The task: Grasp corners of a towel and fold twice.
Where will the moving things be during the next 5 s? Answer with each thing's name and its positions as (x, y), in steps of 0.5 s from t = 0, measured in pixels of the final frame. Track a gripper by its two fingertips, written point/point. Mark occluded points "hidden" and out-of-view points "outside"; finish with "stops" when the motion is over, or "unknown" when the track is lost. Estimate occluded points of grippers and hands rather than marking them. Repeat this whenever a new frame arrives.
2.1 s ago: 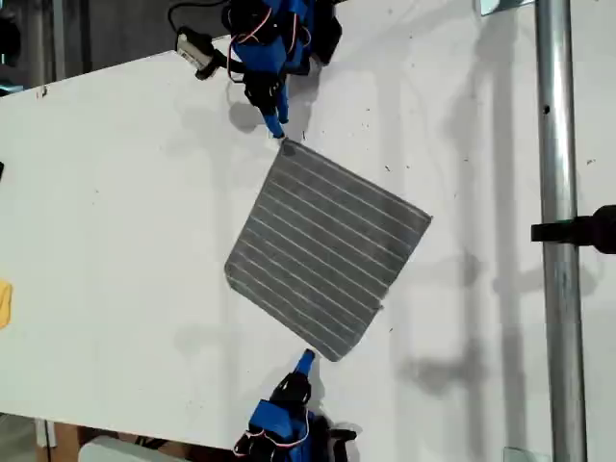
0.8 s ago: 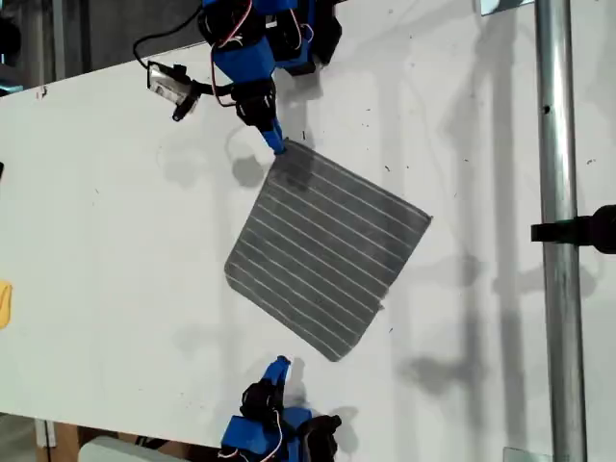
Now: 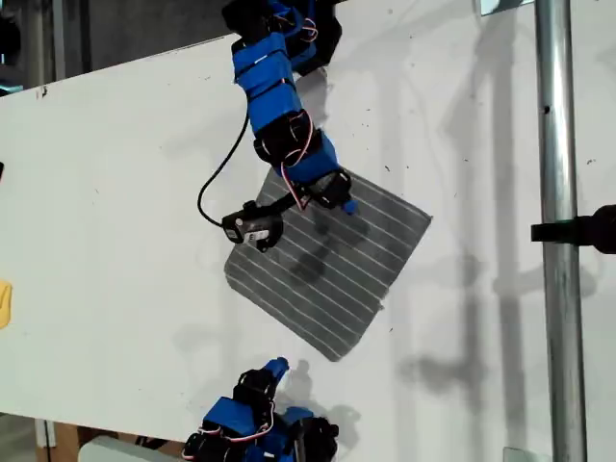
robot's left gripper: (284, 355)/(284, 355) (289, 354)/(289, 354) (292, 352)/(292, 352) (296, 350)/(296, 350) (297, 348)/(297, 348) (301, 333)/(301, 333) (329, 345)/(314, 360) (334, 342)/(322, 356) (338, 334)/(334, 339) (338, 338)/(327, 355) (343, 336)/(332, 353)
robot's right gripper: (348, 211)/(347, 211) (372, 222)/(352, 210) (396, 213)/(374, 202) (396, 209)/(382, 201) (391, 197)/(390, 197) (389, 195)/(389, 194) stops

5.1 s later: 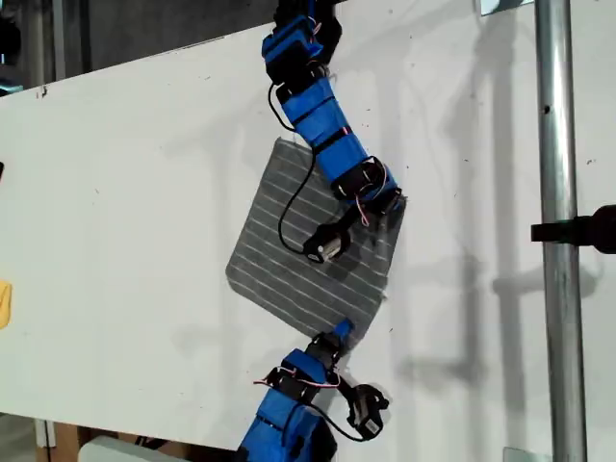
gray striped towel: (316, 245) (313, 244) (326, 238) (324, 236) (311, 230) (297, 223) (291, 220) stops
robot's left gripper: (344, 335)/(335, 349) (344, 328)/(344, 329) (352, 309)/(352, 310) (347, 309)/(346, 309) (279, 288)/(279, 289) (248, 274)/(247, 274) (262, 279)/(262, 279) (269, 289)/(262, 299) (254, 318)/(245, 332) (294, 355)/(288, 368) (317, 355)/(313, 366)
robot's right gripper: (387, 191)/(387, 191) (387, 192)/(386, 192) (392, 200)/(391, 199) (383, 195)/(383, 194) (297, 156)/(296, 155) (276, 149)/(276, 149) (313, 157)/(313, 156) (313, 152)/(305, 133) (291, 116)/(288, 91) (310, 92)/(316, 59) (321, 116)/(335, 84)

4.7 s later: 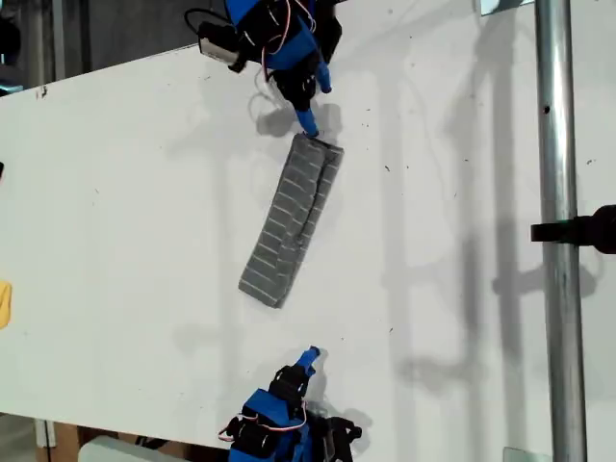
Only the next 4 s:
gray striped towel: (291, 220) (291, 221) (291, 222) (288, 231) (285, 220) (287, 185) (286, 190) (285, 195) (285, 196)
robot's left gripper: (311, 359)/(307, 371) (321, 355)/(317, 366) (324, 358)/(319, 368) (321, 354)/(318, 359) (321, 353)/(319, 359) (321, 353)/(318, 358) (319, 351)/(317, 357) (313, 353)/(313, 360) (319, 355)/(314, 359)
robot's right gripper: (319, 95)/(329, 60) (315, 128)/(328, 98) (320, 141)/(330, 113) (311, 167)/(319, 142) (293, 163)/(293, 162) (284, 104)/(285, 102) (275, 202)/(275, 199) (221, 205)/(228, 189) (265, 125)/(265, 125)

